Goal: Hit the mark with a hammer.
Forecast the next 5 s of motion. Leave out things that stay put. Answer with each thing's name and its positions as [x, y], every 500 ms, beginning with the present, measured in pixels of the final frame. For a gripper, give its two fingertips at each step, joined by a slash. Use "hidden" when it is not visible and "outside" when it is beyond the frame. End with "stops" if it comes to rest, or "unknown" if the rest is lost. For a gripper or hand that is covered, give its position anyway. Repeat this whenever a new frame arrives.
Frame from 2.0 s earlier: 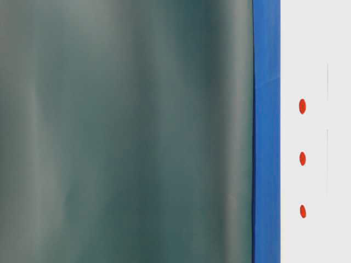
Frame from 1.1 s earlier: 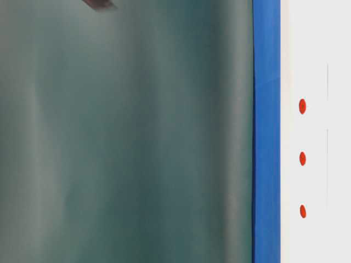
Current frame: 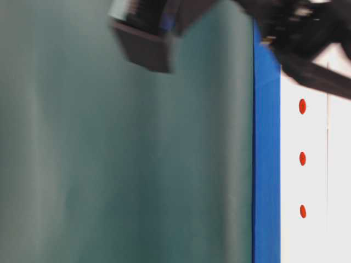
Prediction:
wooden mallet: hidden hidden hidden [344, 175] [234, 173] [211, 162] [184, 162] [157, 162] [130, 162] stops
robot's right gripper: outside outside outside outside [234, 116]/[233, 118] [210, 134]/[209, 133] [201, 135]/[198, 134] [154, 145]/[146, 145] [137, 148]/[128, 148] stops

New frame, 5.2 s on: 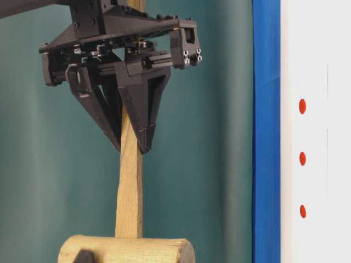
wooden mallet: [130, 162] [129, 162] [130, 161] [141, 162] [148, 163] [149, 164] [150, 163] [159, 153] [167, 142] [170, 137] [182, 139]
robot's left gripper: outside [101, 238]/[76, 251] [98, 240]/[81, 248] [98, 240]/[87, 248] [99, 244]/[100, 256] [98, 244]/[100, 257] [99, 244]/[101, 257] [102, 243]/outside outside outside outside
robot's right gripper: [139, 148]/[129, 148] [137, 149]/[128, 148] [138, 149]/[106, 146] [157, 136]/[114, 134] [163, 129]/[145, 123] [166, 123]/[164, 122] [167, 122]/[166, 122] [168, 121]/[168, 121] [173, 85]/[173, 85] [179, 80]/[179, 81] [181, 98]/[180, 97]

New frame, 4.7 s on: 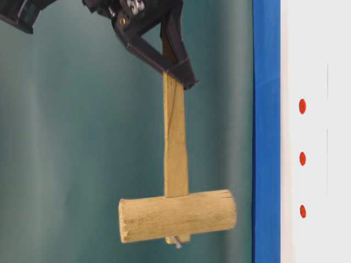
wooden mallet: [176, 137] [185, 140] [254, 134] [163, 115] [247, 107] [212, 104] [232, 91] [254, 77] [183, 83] [161, 93] [176, 132]
robot's right gripper: [183, 87]/[183, 87] [192, 99]/[191, 98] [271, 96]/[269, 95] [173, 65]/[173, 65] [258, 49]/[256, 48] [223, 46]/[222, 46] outside/[170, 1] outside outside [182, 4]/[182, 6] [180, 71]/[179, 71]

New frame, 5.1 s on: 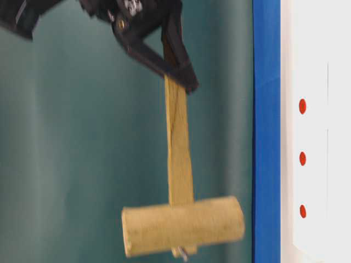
wooden mallet: [180, 142] [180, 160] [180, 160] [180, 160] [180, 160] [193, 162] [193, 163] [177, 163] [168, 163] stops
robot's left gripper: outside outside outside [149, 236]/[159, 253] [150, 240]/[155, 248] [151, 240]/[155, 248] [160, 241]/[160, 247] [159, 240]/[131, 235] [151, 245]/[115, 241] [150, 246]/[114, 242] [153, 248]/[95, 244]
robot's right gripper: [184, 89]/[183, 89] [185, 124]/[184, 123] [185, 124]/[185, 123] [185, 124]/[185, 123] [185, 124]/[185, 123] [178, 129]/[176, 124] [174, 134]/[165, 127] [176, 133]/[159, 131] [184, 129]/[163, 129] [181, 126]/[177, 127] [181, 125]/[177, 126]

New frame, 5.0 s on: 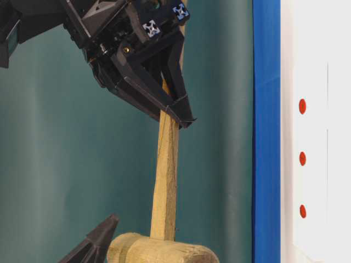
wooden mallet: [167, 163] [175, 160] [187, 153] [191, 154] [234, 157] [316, 159] [346, 99] hidden hidden hidden hidden
robot's left gripper: [154, 249]/[91, 245] outside outside outside outside outside outside outside outside stops
robot's right gripper: [180, 126]/[176, 126] [180, 113]/[177, 114] [179, 97]/[177, 98] [184, 94]/[184, 94] [205, 90]/[205, 91] [294, 81]/[288, 83] outside outside outside outside outside

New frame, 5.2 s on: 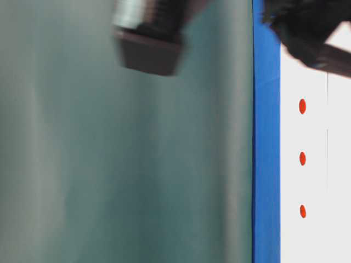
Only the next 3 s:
robot's right gripper: outside [270, 75]/[250, 83] [209, 92]/[205, 88] [164, 50]/[168, 55] outside outside outside

